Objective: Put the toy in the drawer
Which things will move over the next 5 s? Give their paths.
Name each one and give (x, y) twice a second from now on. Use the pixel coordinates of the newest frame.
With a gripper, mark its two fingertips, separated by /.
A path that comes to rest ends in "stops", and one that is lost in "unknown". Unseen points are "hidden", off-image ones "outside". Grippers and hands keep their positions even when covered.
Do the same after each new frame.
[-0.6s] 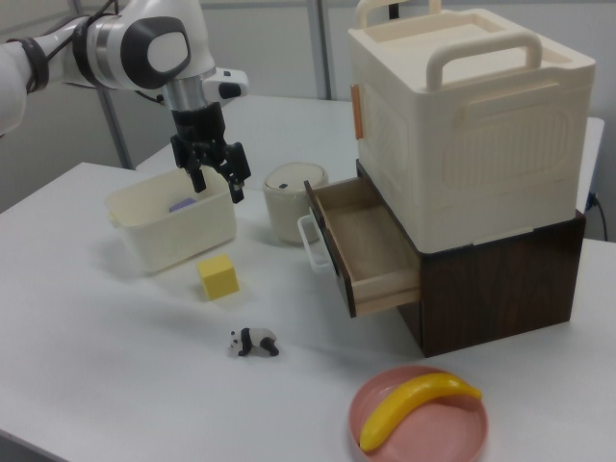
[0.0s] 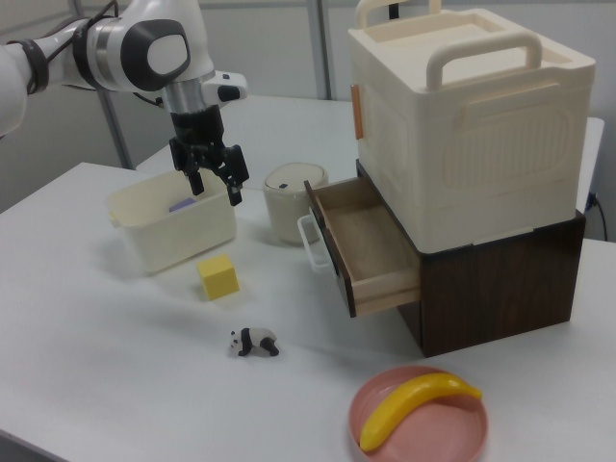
panda toy: (254, 342) (254, 342) (254, 342) (254, 342) (254, 342) (253, 342) (249, 341) (250, 329) (275, 265) (301, 202) (336, 205)
gripper: (236, 204)/(201, 194) (237, 205)/(201, 197) (239, 218)/(198, 214) (238, 230)/(195, 228) (231, 250)/(192, 243) (256, 289)/(230, 273) (270, 330)/(245, 309) (259, 347)/(241, 333) (268, 309)/(248, 297) (311, 200)/(291, 185) (362, 240)/(341, 223)

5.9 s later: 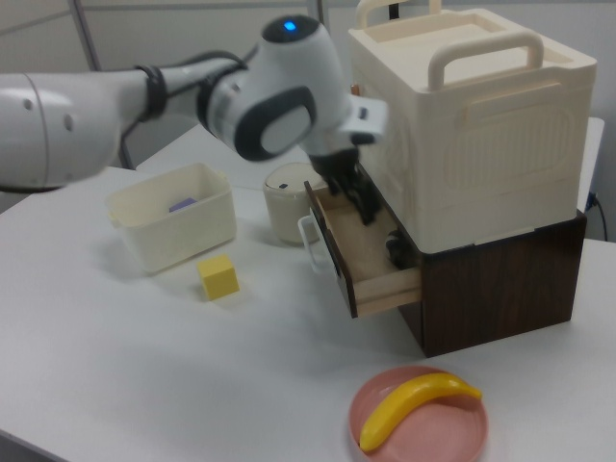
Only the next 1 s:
gripper: (369, 221)/(338, 194) (279, 204)/(245, 188) (240, 206)/(204, 197)

